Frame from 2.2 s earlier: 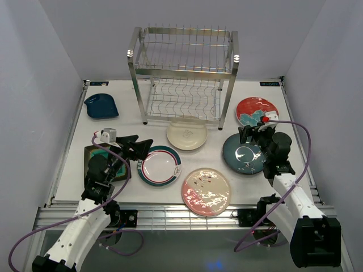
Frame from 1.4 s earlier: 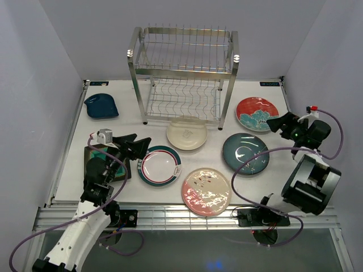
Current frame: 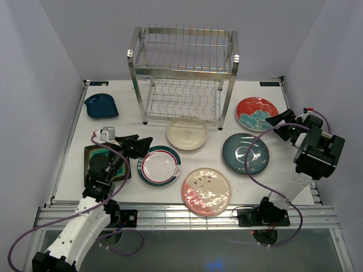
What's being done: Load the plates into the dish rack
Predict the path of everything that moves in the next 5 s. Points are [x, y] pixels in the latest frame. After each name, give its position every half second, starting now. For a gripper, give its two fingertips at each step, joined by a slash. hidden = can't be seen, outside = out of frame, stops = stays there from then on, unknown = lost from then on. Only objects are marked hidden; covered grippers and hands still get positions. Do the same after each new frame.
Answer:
red plate with teal flower: [257, 114] [256, 113] [253, 112] [253, 113] [257, 115] [262, 111] [268, 101] [266, 111] [260, 123] [257, 128] [255, 130]
robot's left gripper: [138, 135]/[151, 137] [138, 135]/[151, 137] [138, 135]/[151, 137] [138, 136]/[151, 139] [136, 139]/[145, 140] [145, 138]/[155, 143] [161, 127]/[170, 138] [198, 123]/[210, 140] [232, 128]/[240, 150] [246, 137]/[250, 157] [250, 138]/[253, 155]
robot's right gripper: [267, 119]/[274, 129] [263, 117]/[270, 125] [265, 122]/[266, 124] [267, 121]/[268, 123] [275, 118]/[275, 119] [281, 112]/[281, 112] [290, 95]/[291, 96] [287, 109]/[287, 110] [281, 119]/[282, 120] [278, 124]/[279, 125] [276, 127]/[277, 127]

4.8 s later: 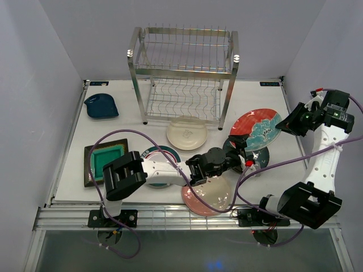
red plate with teal flower: [256, 130] [254, 130] [253, 131] [246, 136] [238, 142] [229, 148] [220, 132] [211, 108] [194, 54] [177, 24] [160, 20]
robot's left gripper: [249, 136]/[253, 155] [252, 142]/[254, 154] [254, 148]/[254, 148] [251, 148]/[251, 148] [241, 152]/[241, 152] [231, 164]/[231, 164] [222, 151]/[222, 151] [213, 122]/[213, 122] [198, 69]/[198, 69] [182, 37]/[182, 37] [157, 22]/[157, 22]
robot's right gripper: [276, 126]/[277, 127] [275, 127]/[276, 128] [274, 130]/[275, 130] [270, 126]/[275, 130] [266, 119]/[278, 130] [269, 110]/[279, 122] [261, 118]/[268, 122] [257, 126]/[266, 127] stops

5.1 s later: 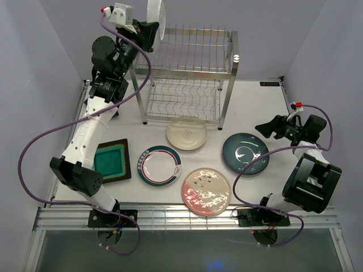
red plate with teal flower: [155, 20] [137, 21] [144, 30] [143, 32] [143, 33] [143, 34] [144, 34] [148, 34] [151, 35] stops
robot's left gripper: [155, 21]/[155, 21] [137, 18]/[137, 18] [143, 31]/[143, 31] [142, 33]/[142, 33] [140, 34]/[141, 34] [141, 33]/[141, 33] [141, 32]/[142, 32] [136, 23]/[141, 23] [133, 22]/[141, 23] [135, 19]/[145, 23] [139, 26]/[148, 29]

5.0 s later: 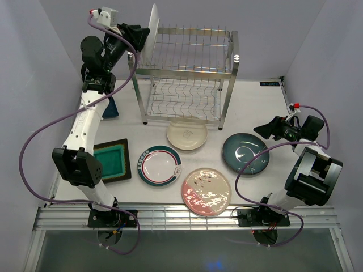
red plate with teal flower: [151, 35] [151, 33] [150, 32] [147, 32] [144, 32] stops
robot's left gripper: [139, 26]/[148, 29] [146, 30]/[151, 31] [147, 28]/[148, 28] [143, 25]/[143, 25] [137, 25]/[138, 25] [126, 36]/[137, 31] [119, 41]/[135, 34] [118, 65]/[130, 57] [146, 105]/[158, 105] [182, 132]/[196, 142] [203, 139]/[214, 157]

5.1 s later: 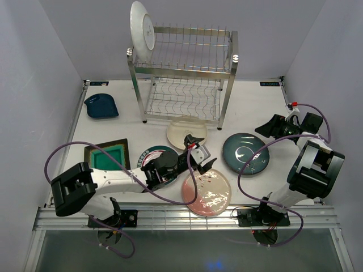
robot's left gripper: [204, 139]/[216, 157] [210, 134]/[221, 151] [226, 150]/[229, 168] [235, 159]/[234, 175] [244, 163]/[239, 180] [245, 165]/[241, 180] [246, 166]/[242, 177] [245, 167]/[243, 173] [244, 169]/[244, 170] stops

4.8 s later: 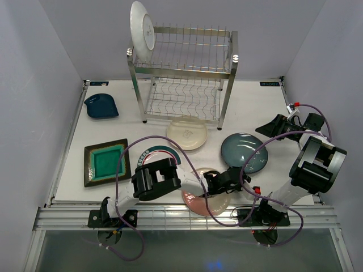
red plate with teal flower: [142, 32] [142, 32] [142, 32] [142, 32] [142, 32] [142, 32] [142, 32] [143, 32] [146, 32] [150, 33] [151, 33]
dark teal round plate: [244, 154] [239, 154] [228, 155] [211, 150] [200, 131] [197, 106] [190, 78] [180, 52] [175, 39] [171, 30] [173, 24]
robot's left gripper: [243, 169]/[242, 170] [238, 169]/[238, 170] [226, 170]/[226, 171] [213, 165]/[214, 166] [192, 148]/[193, 148] [195, 121]/[196, 122] [188, 75]/[189, 75] [180, 47]/[181, 47] [170, 38]/[170, 38] [168, 26]/[168, 26] [169, 12]/[169, 13]
robot's right gripper: [256, 129]/[263, 131] [259, 127]/[265, 129] [263, 127]/[268, 129] stops

